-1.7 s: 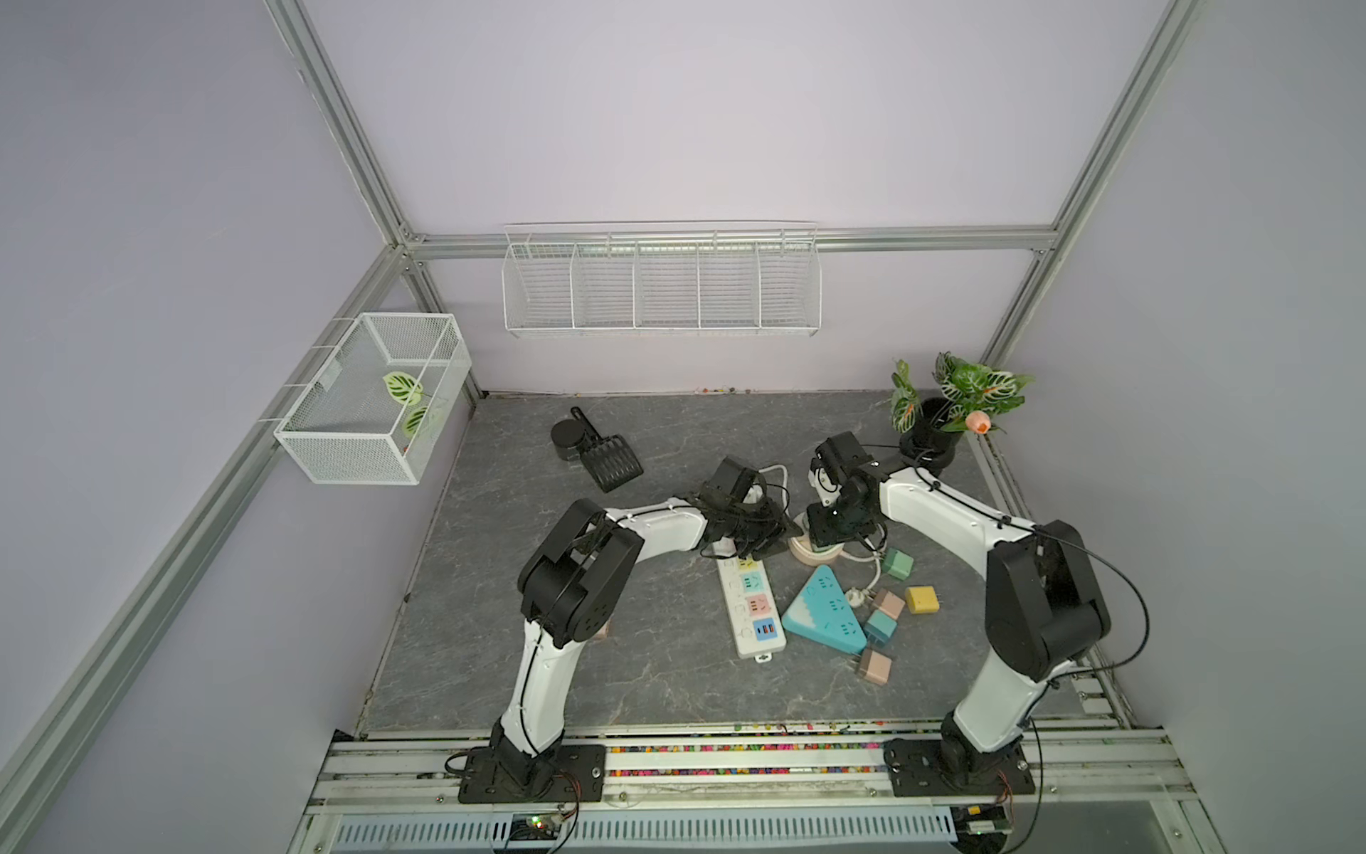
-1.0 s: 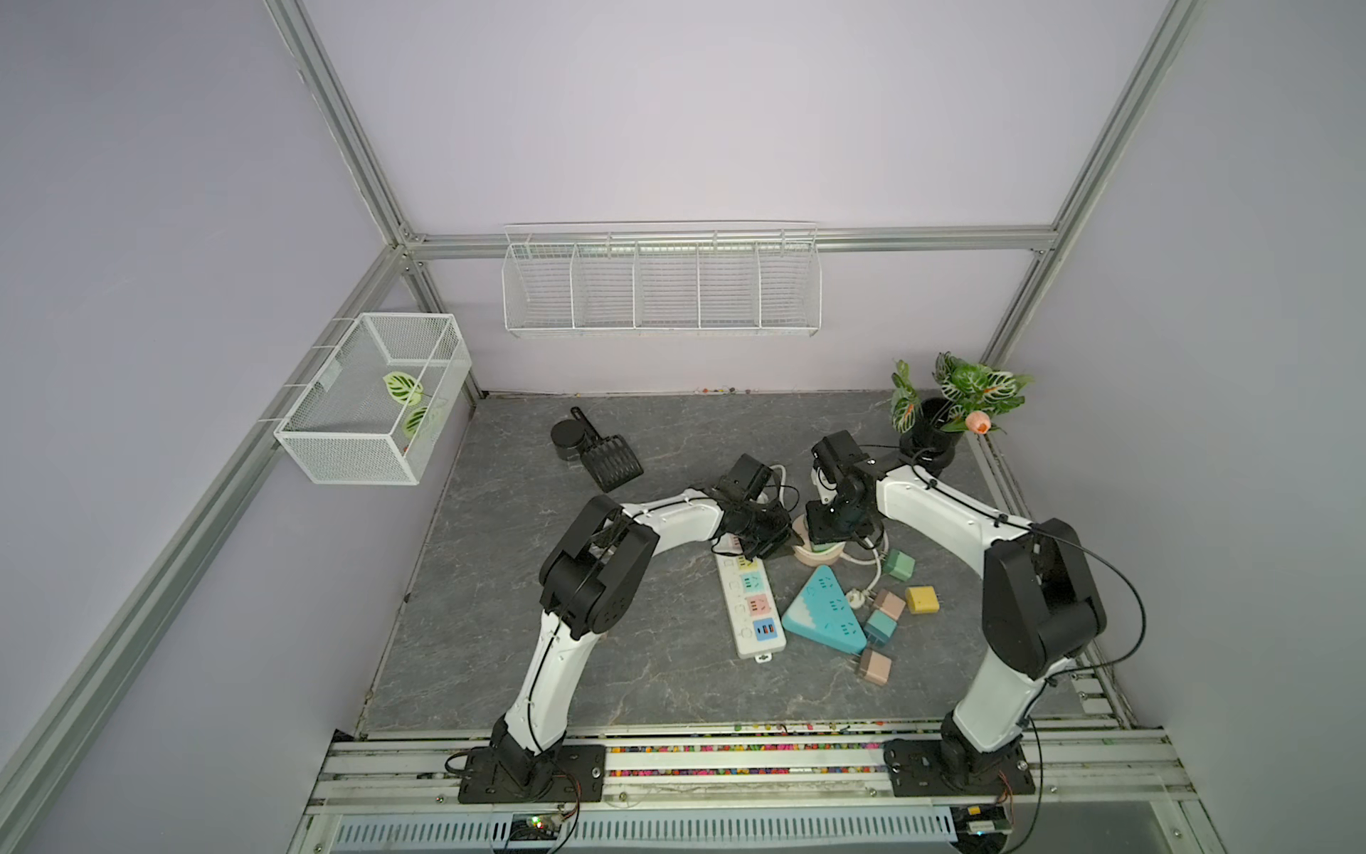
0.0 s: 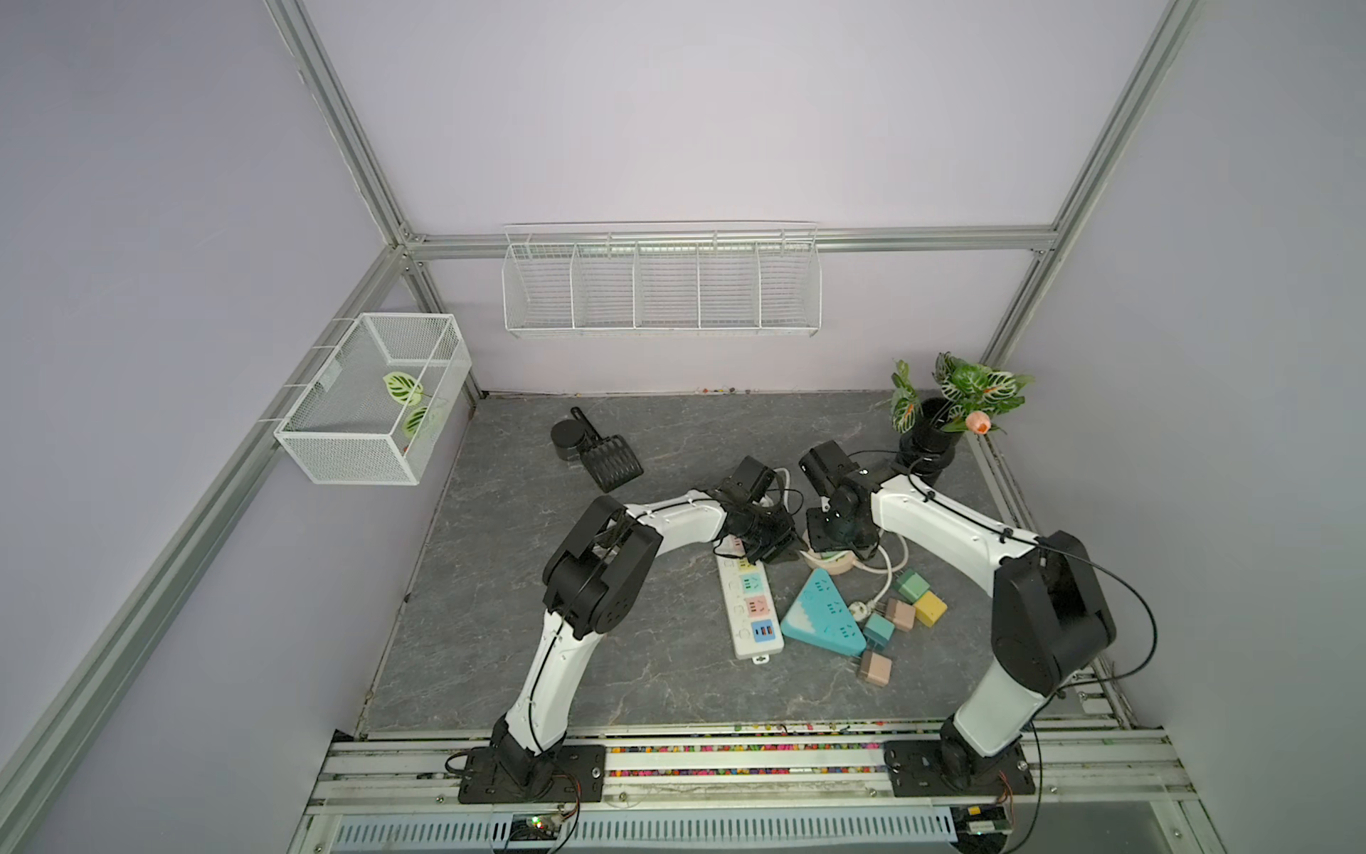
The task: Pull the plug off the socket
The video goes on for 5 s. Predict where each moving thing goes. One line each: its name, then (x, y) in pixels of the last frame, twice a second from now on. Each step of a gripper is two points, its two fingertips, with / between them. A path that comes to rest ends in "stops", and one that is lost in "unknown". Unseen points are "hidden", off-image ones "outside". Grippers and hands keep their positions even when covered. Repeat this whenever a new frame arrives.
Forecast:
green cube plug: (828, 551) (825, 550) (823, 549) (822, 549) (822, 550) (822, 551) hidden hidden hidden (683, 577) (647, 604)
left gripper: (794, 557)/(807, 540) (792, 556)/(804, 538) (790, 555)/(801, 537) (790, 555)/(800, 536) (790, 555)/(800, 536) (790, 555)/(800, 536) (792, 555)/(802, 538) (784, 549)/(797, 531) (733, 533)/(742, 509) (641, 573)/(642, 540) (621, 576)/(615, 539)
right gripper: (815, 549)/(841, 549) (813, 546)/(838, 547) (810, 543)/(836, 545) (809, 549)/(834, 549) (810, 548)/(834, 549) (811, 547)/(834, 549) (809, 521)/(833, 527) (834, 530)/(835, 509) (806, 542)/(795, 521) (690, 585)/(677, 567) (671, 600)/(655, 583)

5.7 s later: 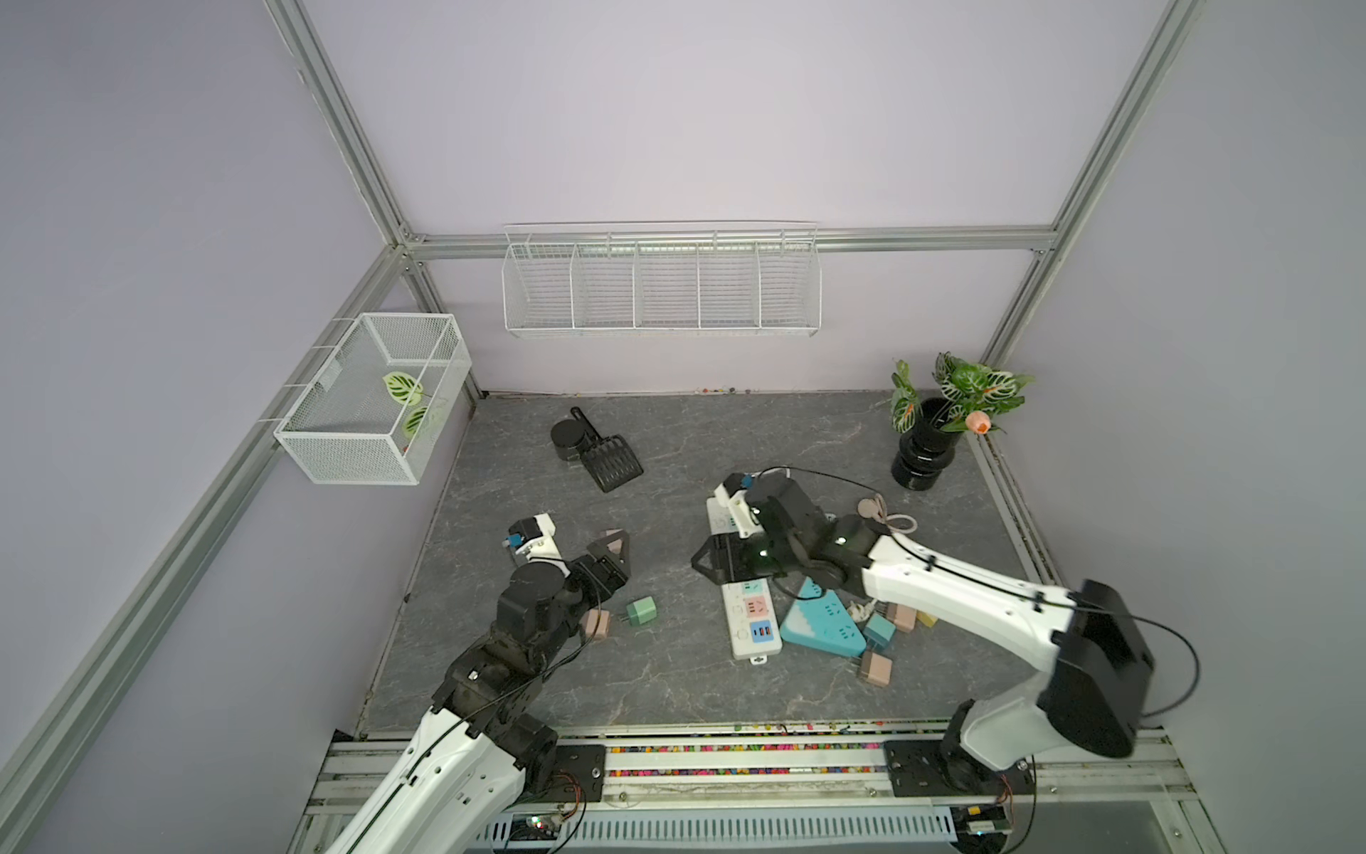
left gripper: (628, 574)/(623, 534) (655, 566)/(662, 534) (689, 557)/(706, 528) (736, 549)/(755, 524) (769, 546)/(790, 524) (777, 548)/(795, 529) (786, 552)/(799, 533) stops
right gripper: (713, 581)/(691, 559) (852, 566)/(843, 538) (848, 553)/(841, 529) (824, 530)/(837, 522) (805, 516)/(834, 519) (806, 520)/(834, 522) (812, 523)/(838, 526) stops

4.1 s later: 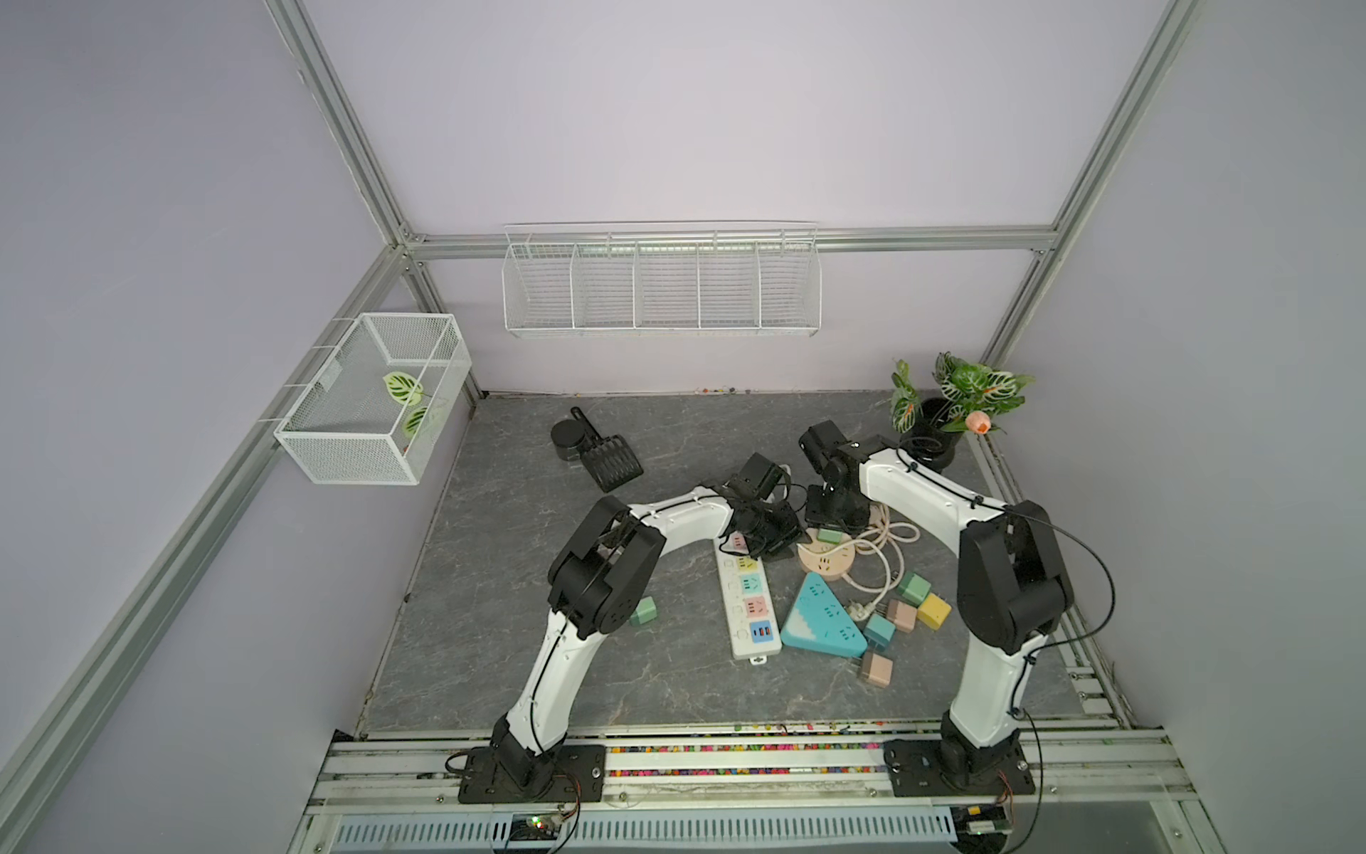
green cube plug: (832, 534) (830, 533) (828, 532) (827, 529) (834, 529) (856, 525) (760, 550) (670, 570) (651, 568) (643, 582) (642, 585)
left gripper: (794, 555)/(807, 538) (792, 555)/(805, 537) (790, 555)/(803, 536) (788, 553)/(803, 536) (788, 553)/(803, 536) (794, 515)/(807, 500) (687, 550)/(690, 513) (623, 572)/(619, 532) stops
right gripper: (817, 527)/(845, 534) (816, 526)/(843, 533) (815, 525)/(841, 532) (812, 521)/(840, 528) (821, 521)/(847, 529) (860, 534)/(850, 512) (766, 558)/(751, 537) (677, 576)/(657, 559) (659, 573)/(640, 558) (655, 581)/(633, 567) (717, 556)/(700, 534)

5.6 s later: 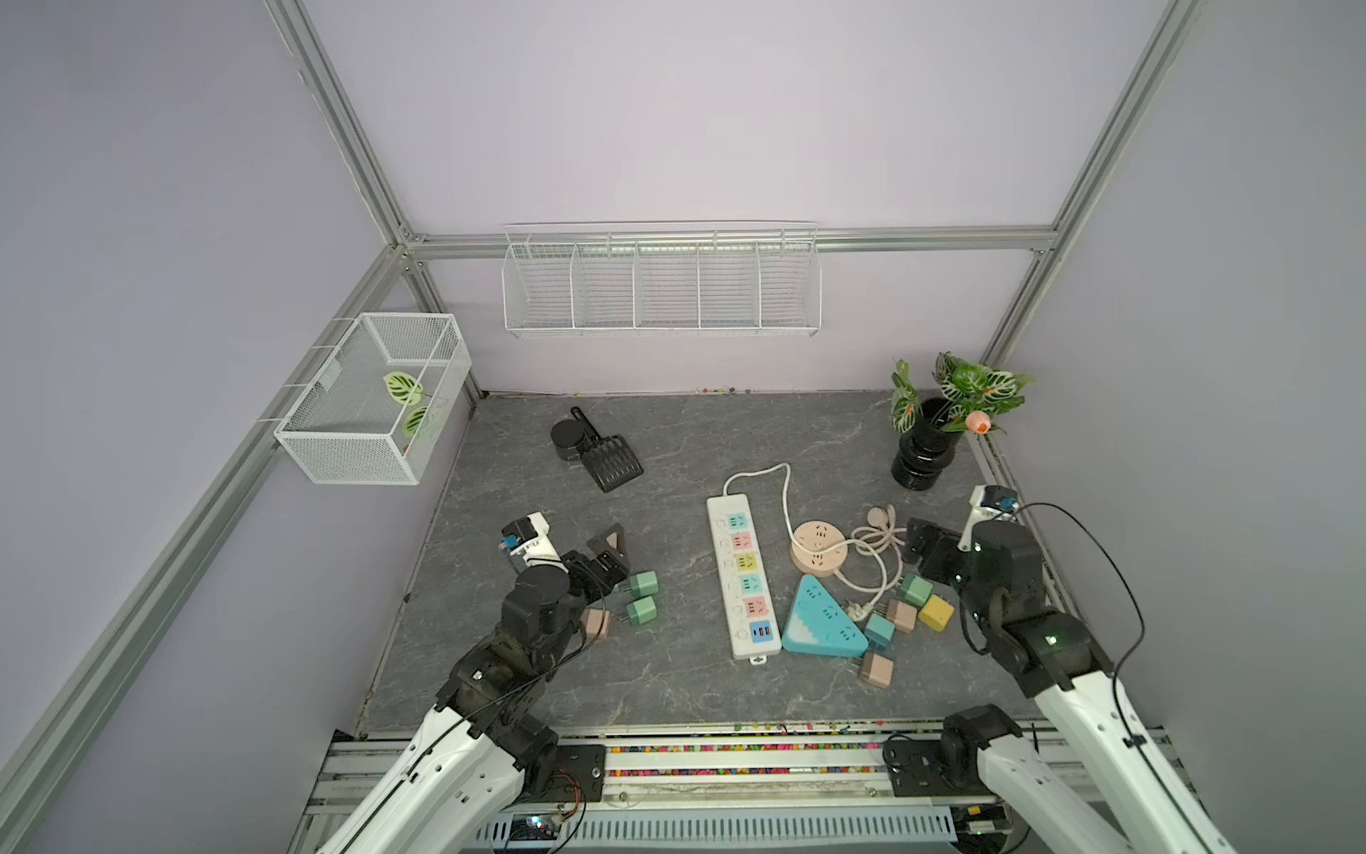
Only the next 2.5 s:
left gripper: (625, 572)/(617, 525) (623, 574)/(619, 529) (571, 563)/(565, 526) (515, 549)/(519, 524) (577, 543)/(569, 508) (578, 538)/(570, 502)
right gripper: (909, 555)/(911, 523) (922, 561)/(935, 532) (885, 550)/(887, 516) (884, 542)/(886, 507) (888, 553)/(891, 518) (894, 568)/(899, 534)

